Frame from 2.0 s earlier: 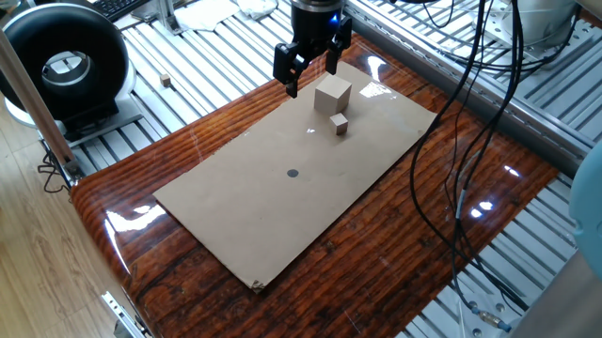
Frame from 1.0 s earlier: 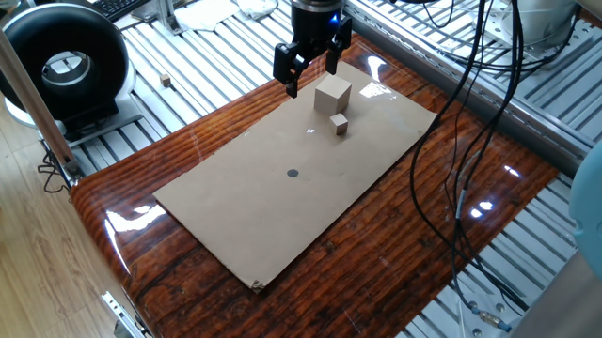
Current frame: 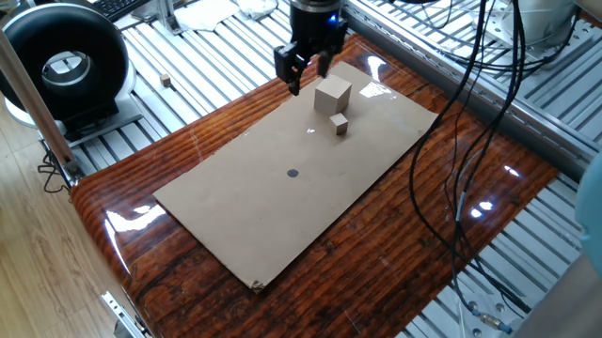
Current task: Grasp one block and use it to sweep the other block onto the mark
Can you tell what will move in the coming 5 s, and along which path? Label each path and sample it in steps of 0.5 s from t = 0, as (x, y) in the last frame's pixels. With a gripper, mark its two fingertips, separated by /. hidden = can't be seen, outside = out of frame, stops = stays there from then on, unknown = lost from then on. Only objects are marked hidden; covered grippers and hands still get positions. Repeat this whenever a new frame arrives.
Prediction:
gripper: (308, 87)/(309, 87) (298, 79)/(298, 79) (311, 79)/(311, 78) (328, 88)/(328, 88) (329, 87)/(329, 87) (333, 97)/(333, 96) (320, 101)/(337, 89) (328, 96)/(345, 75) (330, 89)/(345, 64) (325, 91)/(340, 69) (334, 92)/(351, 69)

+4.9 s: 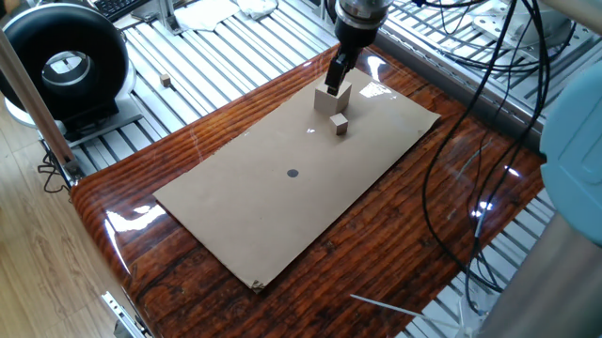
gripper: (334, 92)/(352, 69) (333, 88)/(353, 64) (323, 87)/(346, 66) (321, 83)/(344, 61) (321, 80)/(343, 59) (324, 88)/(345, 67) (324, 94)/(344, 74) (321, 98)/(341, 78) (320, 102)/(337, 85) (322, 104)/(336, 89) (325, 104)/(339, 89)

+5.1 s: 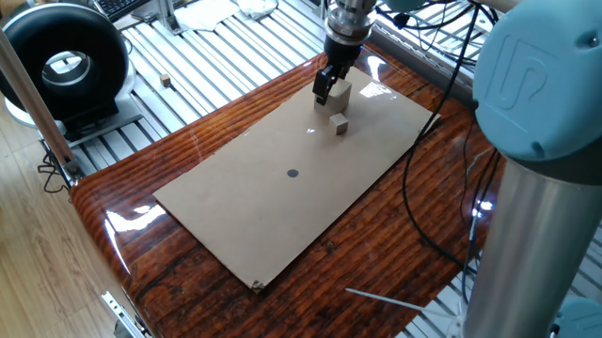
large wooden block: (333, 95) (333, 95) (340, 100) (341, 102) (347, 107) stops
gripper: (324, 104)/(338, 89) (327, 105)/(340, 90) (332, 107)/(343, 94) (337, 108)/(347, 96) (340, 111)/(350, 99) (345, 114)/(355, 104) stops

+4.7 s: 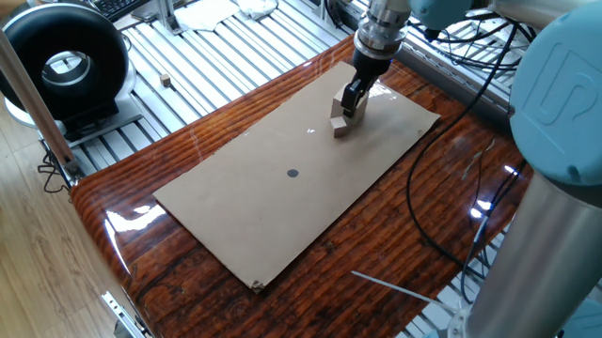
large wooden block: (350, 105) (346, 107) (342, 109) (341, 109) (340, 110) (338, 116) (340, 122) stops
small wooden block: (339, 127) (337, 128) (336, 129) (336, 130) (335, 131) (331, 137) (328, 143) stops
gripper: (348, 115)/(357, 105) (343, 115)/(353, 106) (337, 118)/(347, 109) (333, 120)/(344, 110) (336, 122)/(347, 111) (338, 126)/(349, 114) (336, 133)/(346, 121) (343, 131)/(353, 119) (348, 128)/(359, 117) (344, 132)/(355, 120) (342, 134)/(352, 123)

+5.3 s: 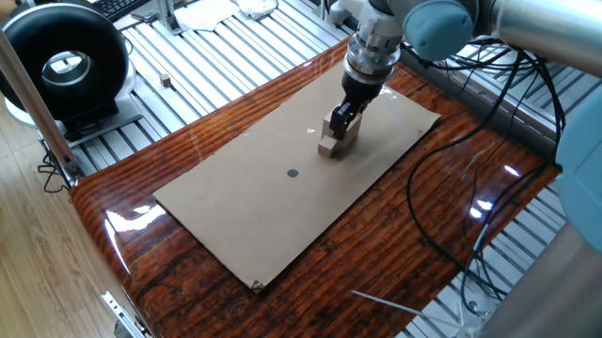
large wooden block: (341, 127) (339, 130) (334, 132) (329, 135) (325, 137) (325, 137) (325, 137) (325, 137) (321, 138) (305, 143) (299, 146)
small wooden block: (327, 146) (326, 147) (322, 150) (317, 153) (313, 155) (313, 155) (313, 155) (313, 155) (310, 156) (296, 164) (291, 167)
gripper: (339, 136)/(351, 125) (336, 138)/(348, 127) (331, 141)/(343, 130) (326, 143)/(339, 132) (320, 144)/(334, 133) (315, 146)/(330, 135) (308, 150)/(323, 139) (302, 151)/(317, 141) (299, 152)/(314, 141) (295, 153)/(312, 142) (292, 153)/(313, 139)

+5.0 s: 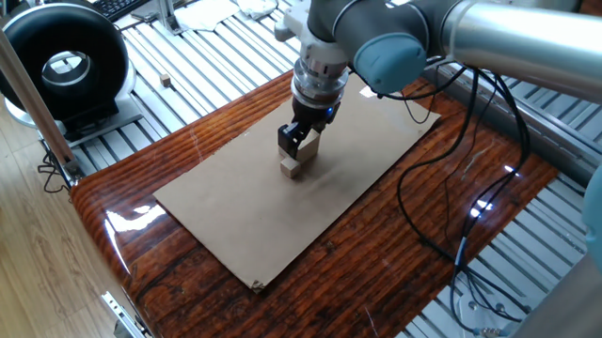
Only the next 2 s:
gripper: (292, 153)/(313, 139) (292, 152)/(318, 133) (288, 150)/(316, 129) (287, 145)/(315, 125) (304, 123)/(310, 119)

